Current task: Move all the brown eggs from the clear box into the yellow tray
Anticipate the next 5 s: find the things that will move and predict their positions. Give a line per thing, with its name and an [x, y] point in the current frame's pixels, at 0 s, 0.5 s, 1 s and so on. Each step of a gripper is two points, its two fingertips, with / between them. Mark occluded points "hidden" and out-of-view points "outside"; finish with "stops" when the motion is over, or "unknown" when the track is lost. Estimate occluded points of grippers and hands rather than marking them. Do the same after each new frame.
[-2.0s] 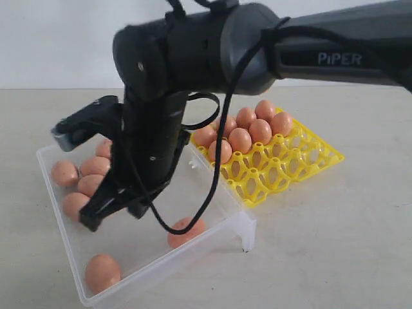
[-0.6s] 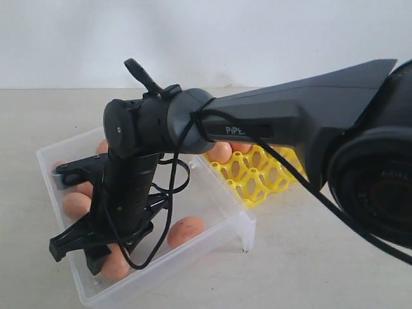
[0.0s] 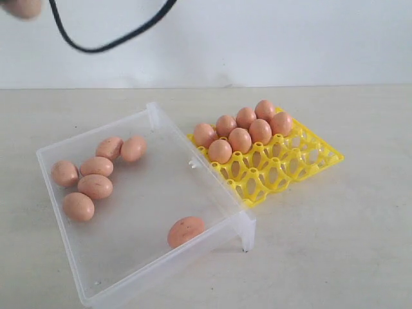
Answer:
brown egg: [23, 3] [179, 11] [252, 106] [244, 160] [237, 167] [235, 167] stops
robot's right gripper: outside [99, 16]/[145, 10] [267, 91]/[295, 85] [218, 170]/[230, 155] [217, 149]/[231, 134] [214, 156]/[229, 142] [210, 140]/[230, 124] [119, 50]/[128, 44] [127, 129]/[127, 129] [76, 169]/[82, 163] [82, 182]/[102, 151]

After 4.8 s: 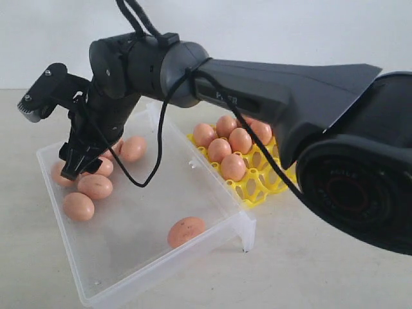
brown egg: [95, 186] [98, 185] [100, 185] [87, 172] [50, 143] hidden [257, 145] [256, 145] [253, 144] [254, 154] [254, 154]
robot's right gripper: [76, 169]/[97, 134] [83, 192]/[103, 162] [89, 197]/[103, 175] [78, 176]/[97, 154] [12, 150]/[49, 139] [288, 66]/[322, 75] [255, 126]/[265, 124] [242, 135]/[256, 128] [241, 146]/[255, 140] [239, 140]/[256, 133] [236, 76]/[236, 76]

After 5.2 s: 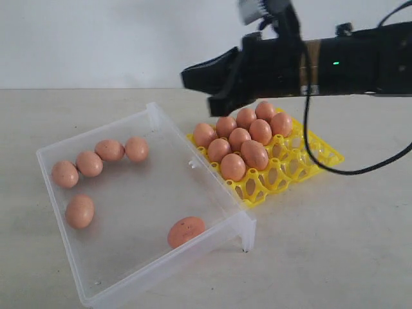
brown egg: [80, 212] [80, 212] [80, 212] [80, 212] [80, 212] [64, 176] [37, 117] [10, 58] [274, 60] [318, 83] [266, 74]
robot's right gripper: [179, 79]/[179, 79] [122, 172]/[123, 172] [43, 177]/[67, 169] [84, 197]/[113, 188] [66, 199]/[96, 192] [63, 213]/[102, 206] [79, 189]/[108, 181] outside/[17, 27] [270, 55]/[300, 55] [316, 76]/[344, 68] [241, 53]/[258, 51]

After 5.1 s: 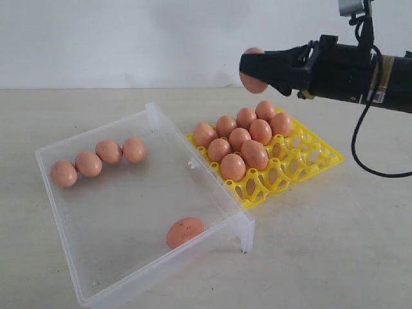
brown egg: [254, 70] [292, 137] [281, 130] [278, 135] [276, 138] [276, 146] [276, 147] [276, 147] [276, 147] hidden hidden
robot's right gripper: [241, 62]/[254, 58] [282, 130]/[291, 127] [271, 126]/[287, 116] [268, 131]/[283, 123] [265, 135]/[280, 126] [262, 130]/[283, 120] [159, 31]/[159, 31] [108, 148]/[108, 148] [112, 127]/[144, 118] [119, 144]/[148, 135] [126, 152]/[149, 145]

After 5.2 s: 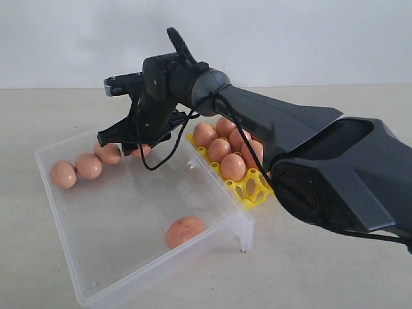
brown egg: [139, 145] [109, 71] [75, 54] [42, 37] [100, 43] [236, 45] [351, 56] [307, 106] [298, 126] [297, 134] [297, 137]
robot's right gripper: [125, 151]/[148, 144] [87, 71]/[116, 68] [1, 46]/[35, 48] [27, 68]/[57, 52] outside [315, 46]/[346, 41] [315, 98]/[324, 104] [282, 123]/[297, 113] [288, 128]/[304, 121] [284, 131]/[304, 123] [281, 108]/[305, 102]

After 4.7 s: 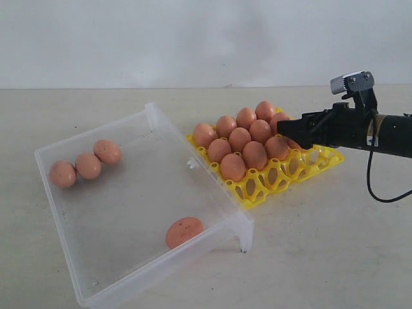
brown egg: [185, 233] [185, 233] [185, 233] [185, 233] [185, 233] [185, 233] [185, 233] hidden hidden hidden [291, 108]
clear plastic box: [142, 204] [142, 204] [142, 204] [142, 204] [142, 204] [142, 204] [142, 205] [144, 207] [146, 210] stops
robot's right gripper: [280, 125]/[304, 117] [276, 54]/[297, 53] [76, 148]/[76, 148] [108, 149]/[109, 148] [101, 172]/[101, 172] [192, 228]/[192, 226] [172, 239]/[172, 200] [181, 239]/[185, 210] [80, 109]/[108, 87] [223, 74]/[258, 72] [280, 84]/[290, 84]

